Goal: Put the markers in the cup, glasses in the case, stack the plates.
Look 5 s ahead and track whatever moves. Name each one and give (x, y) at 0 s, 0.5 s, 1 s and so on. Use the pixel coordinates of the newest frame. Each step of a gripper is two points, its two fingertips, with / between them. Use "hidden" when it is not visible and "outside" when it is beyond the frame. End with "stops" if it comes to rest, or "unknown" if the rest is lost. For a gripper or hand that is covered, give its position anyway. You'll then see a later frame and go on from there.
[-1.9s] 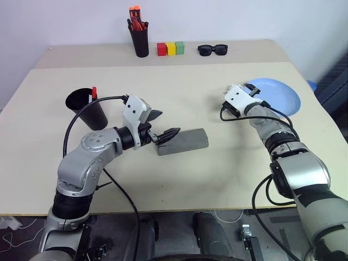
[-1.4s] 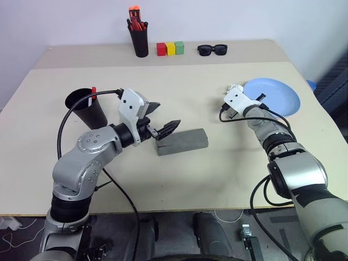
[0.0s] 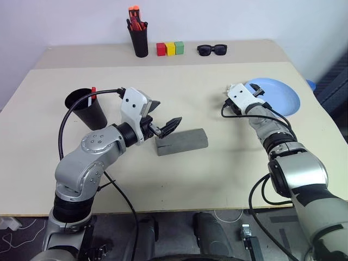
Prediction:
left gripper: (161, 102)/(182, 117) (161, 103)/(182, 118) (160, 104)/(182, 118) (157, 103)/(180, 117) (155, 101)/(178, 115) (155, 102)/(178, 115) (154, 102)/(177, 115) stops
right gripper: (231, 96)/(250, 84) (227, 93)/(244, 84) (226, 88)/(241, 81) (227, 89)/(239, 83) (225, 93)/(238, 85) (223, 95)/(235, 86) (224, 96)/(234, 87) (228, 94)/(234, 86) (227, 92)/(233, 84) (222, 96)/(230, 88) (216, 105)/(227, 96)

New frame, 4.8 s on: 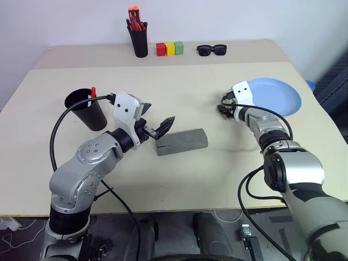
crumpled white tissue: (231, 94) (231, 95) (232, 95) (231, 95) (230, 94) (237, 93) (253, 96) (269, 99) (275, 101) (279, 103) (283, 105)
left gripper: (152, 104)/(175, 116) (156, 104)/(178, 116) (160, 101)/(182, 114) (159, 101)/(182, 114) (159, 105)/(181, 119) (161, 113)/(180, 130) (164, 114)/(180, 134) (168, 116)/(180, 137) (156, 123)/(169, 145) (135, 135)/(149, 155) (114, 146)/(130, 165)
right gripper: (217, 105)/(227, 94) (219, 102)/(232, 95) (232, 91)/(248, 86) (223, 95)/(234, 89) (224, 97)/(230, 92) (234, 95)/(241, 89) (253, 97)/(259, 91) (271, 98)/(276, 93) (275, 114)/(284, 109) (278, 141)/(290, 133) (281, 167)/(296, 156)

